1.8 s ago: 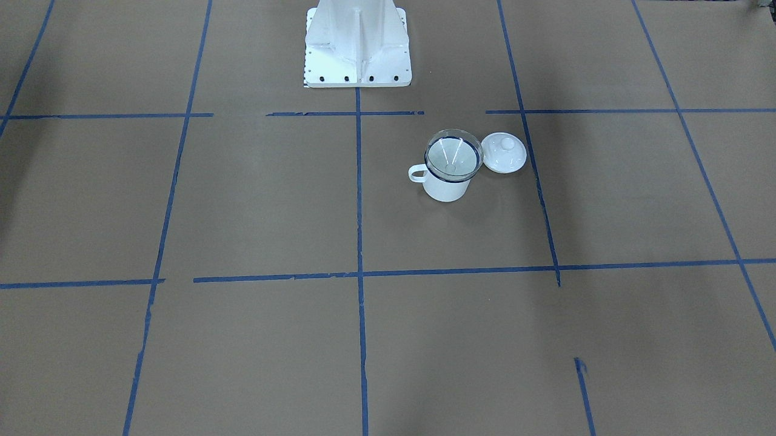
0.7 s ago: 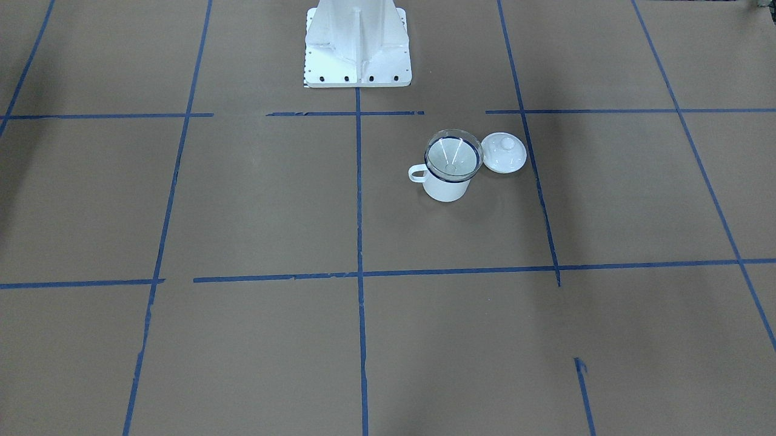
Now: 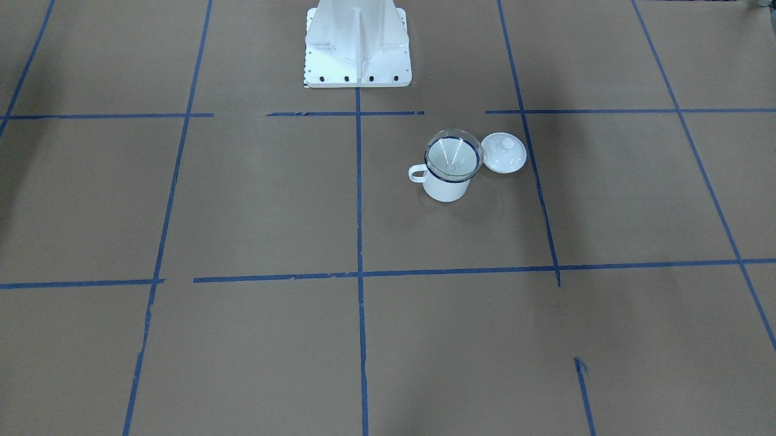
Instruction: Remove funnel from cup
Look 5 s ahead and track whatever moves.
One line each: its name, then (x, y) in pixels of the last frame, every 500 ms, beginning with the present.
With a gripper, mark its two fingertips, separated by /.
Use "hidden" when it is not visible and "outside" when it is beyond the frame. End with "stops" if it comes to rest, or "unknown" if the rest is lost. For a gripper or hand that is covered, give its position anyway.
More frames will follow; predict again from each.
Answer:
clear funnel: (453, 157) (453, 157) (453, 157) (453, 157) (453, 157) (453, 157) (453, 157) (453, 154) (452, 141) (468, 193) (484, 246)
robot's left gripper: outside (685, 148)/(653, 157) (562, 137)/(531, 154) (487, 140)/(454, 163) (470, 154)/(437, 176) (459, 167)/(430, 186) (449, 171)/(432, 183) (437, 174)/(436, 175) (433, 158)/(432, 159) (454, 164)/(453, 165) (477, 254)/(476, 255)

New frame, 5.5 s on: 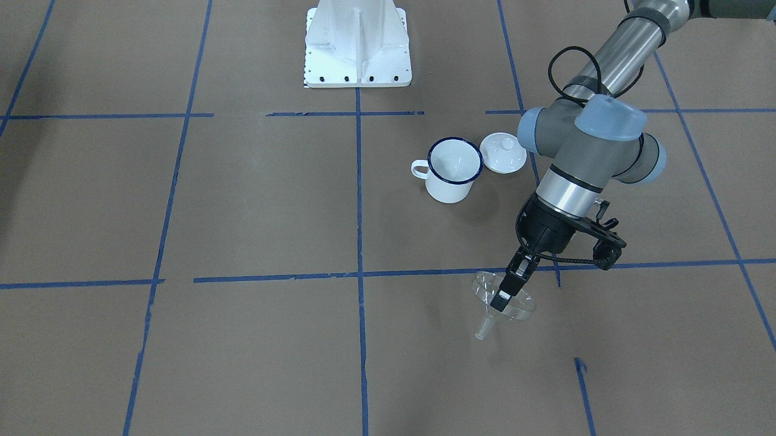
white round lid: (503, 153) (503, 153) (503, 153) (503, 153) (503, 153) (503, 153) (503, 153) (503, 153) (503, 153) (492, 143) (480, 132)
robot's left gripper: (497, 309)/(496, 309) (500, 317)/(499, 317) (498, 316)/(497, 317) (502, 295)/(495, 304) (529, 235)/(517, 249) (543, 159)/(520, 176) (525, 138)/(501, 155) (520, 138)/(498, 153) (513, 140)/(499, 150) (519, 125)/(508, 131) (502, 110)/(491, 117)

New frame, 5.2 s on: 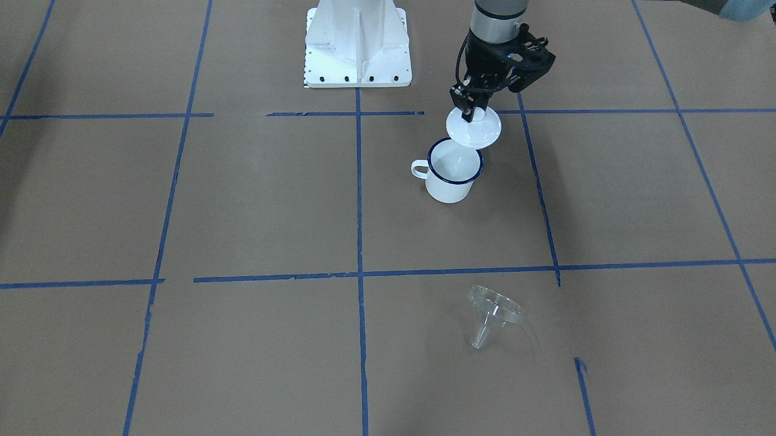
white round lid: (474, 127) (467, 138) (461, 149) (456, 157) stops
robot's left gripper: (480, 113)/(469, 121) (461, 127)/(449, 135) (463, 134)/(451, 142) (462, 146)/(450, 153) (463, 146)/(451, 154) (462, 145)/(450, 153) (463, 144)/(451, 152) (463, 144)/(451, 152) (462, 144)/(450, 152) (463, 144)/(450, 152) (472, 136)/(443, 155)

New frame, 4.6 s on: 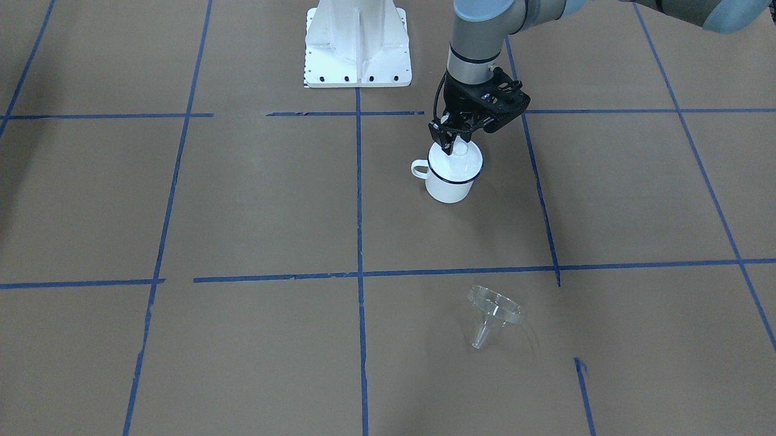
robot's left gripper: (464, 144)/(450, 153) (474, 134)/(442, 154) (541, 144)/(499, 157) (716, 149)/(663, 153) outside outside outside outside outside outside outside

